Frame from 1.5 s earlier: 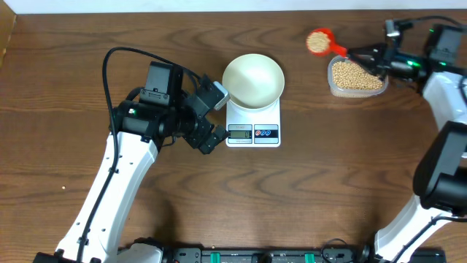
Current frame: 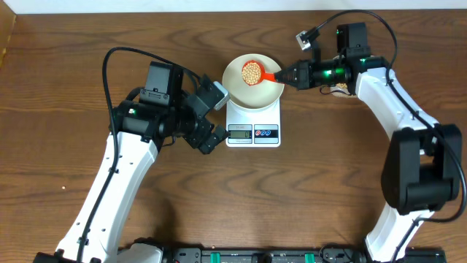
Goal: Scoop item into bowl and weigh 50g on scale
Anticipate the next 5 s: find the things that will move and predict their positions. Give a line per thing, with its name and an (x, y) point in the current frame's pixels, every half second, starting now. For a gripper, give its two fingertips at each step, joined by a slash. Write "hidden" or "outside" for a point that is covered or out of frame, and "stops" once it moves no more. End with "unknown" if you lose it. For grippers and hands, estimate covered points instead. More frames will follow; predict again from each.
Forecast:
red measuring scoop: (259, 74) (260, 75) (260, 77) (260, 76) (260, 73) (259, 71) (263, 64) (300, 46) (362, 64) (369, 71) (373, 71)
robot's right gripper: (277, 76)/(277, 76) (278, 75)/(278, 75) (275, 79)/(275, 79) (272, 82)/(272, 82) (271, 83)/(271, 83) (267, 76)/(267, 76) (266, 73)/(266, 73) (322, 47)/(322, 47) (372, 72)/(372, 72) (375, 77)/(375, 77) (367, 80)/(367, 80)

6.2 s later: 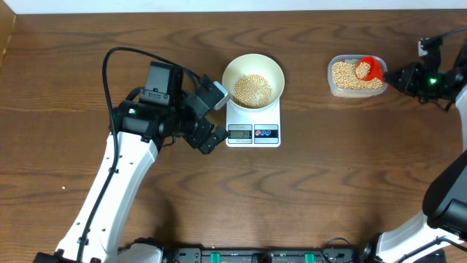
red measuring scoop: (372, 70) (351, 54) (330, 38) (306, 42) (279, 58) (257, 72) (260, 72) (261, 70) (262, 70) (260, 71) (258, 67)
robot's right gripper: (385, 75)/(385, 75) (382, 68)/(382, 68) (365, 49)/(365, 49) (304, 48)/(304, 48) (279, 65)/(279, 65) (273, 75)/(273, 75) (273, 76)/(273, 76) (274, 74)/(274, 74) (273, 75)/(273, 75) stops

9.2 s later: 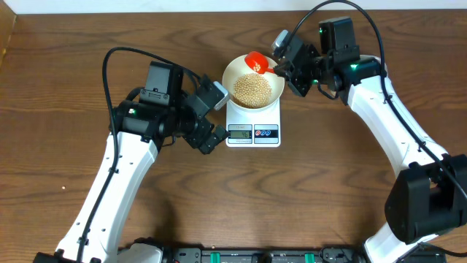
red measuring scoop: (260, 64) (261, 64) (262, 64) (262, 64) (262, 64) (261, 63) (262, 63) (262, 63) (260, 60) (273, 43) (331, 31)
robot's right gripper: (277, 70)/(277, 70) (277, 70)/(277, 70) (279, 69)/(279, 69) (279, 69)/(279, 69) (279, 69)/(279, 69) (278, 69)/(278, 69) (280, 69)/(280, 69) (279, 69)/(279, 69) (277, 69)/(277, 69) (285, 51)/(285, 51) (348, 49)/(348, 49)

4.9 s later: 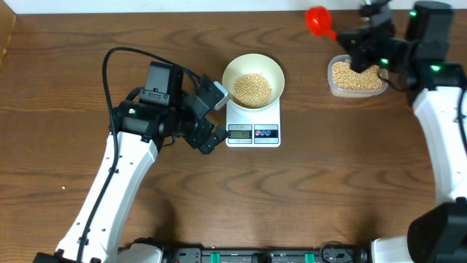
red measuring scoop: (323, 24) (364, 58) (358, 67) (352, 71) (357, 72) (363, 70) (363, 61) (325, 53) (280, 59) (267, 63) (266, 63)
robot's right gripper: (340, 40)/(340, 40) (371, 65)/(371, 65) (363, 72)/(363, 72) (356, 76)/(356, 76) (356, 76)/(356, 76) (371, 74)/(371, 74) (380, 70)/(380, 70) (343, 60)/(343, 60) (296, 65)/(296, 65) (285, 67)/(285, 67) (281, 68)/(281, 68)

